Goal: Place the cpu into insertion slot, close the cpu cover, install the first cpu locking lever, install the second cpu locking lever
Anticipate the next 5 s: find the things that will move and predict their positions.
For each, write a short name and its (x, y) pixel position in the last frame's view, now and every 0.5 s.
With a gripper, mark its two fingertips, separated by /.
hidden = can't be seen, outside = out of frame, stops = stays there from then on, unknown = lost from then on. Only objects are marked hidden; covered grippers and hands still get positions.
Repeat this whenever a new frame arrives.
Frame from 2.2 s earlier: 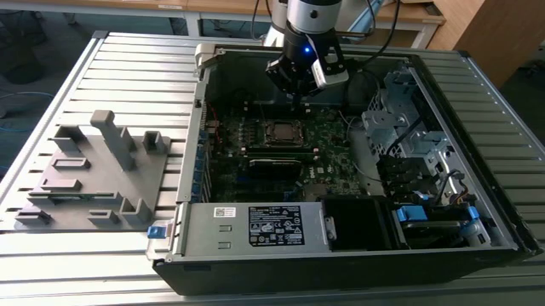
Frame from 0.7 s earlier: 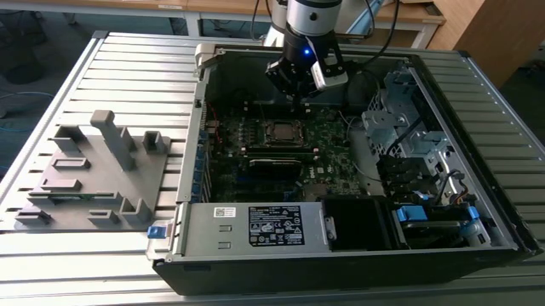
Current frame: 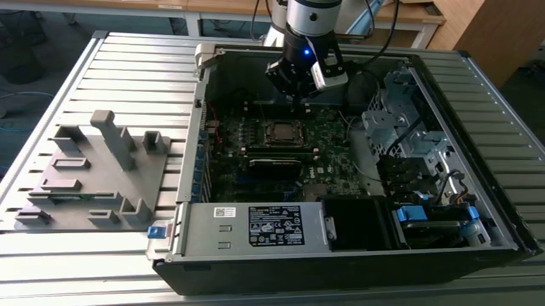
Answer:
gripper: (296, 109)/(296, 109) (295, 109)/(295, 109) (294, 112)/(294, 112) (293, 115)/(293, 115) (291, 117)/(291, 117) (289, 120)/(289, 120) (289, 120)/(288, 120) (288, 120)/(288, 120) (286, 121)/(286, 121) (282, 122)/(282, 122) (281, 124)/(281, 124)

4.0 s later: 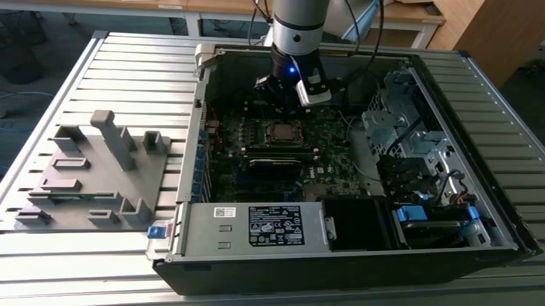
gripper: (286, 121)/(286, 121) (282, 122)/(282, 122) (281, 124)/(281, 124) (280, 126)/(280, 126) (277, 129)/(277, 129) (275, 131)/(274, 131) (273, 132)/(273, 132) (272, 133)/(272, 133) (272, 133)/(272, 133) (272, 132)/(272, 132) (272, 129)/(272, 129)

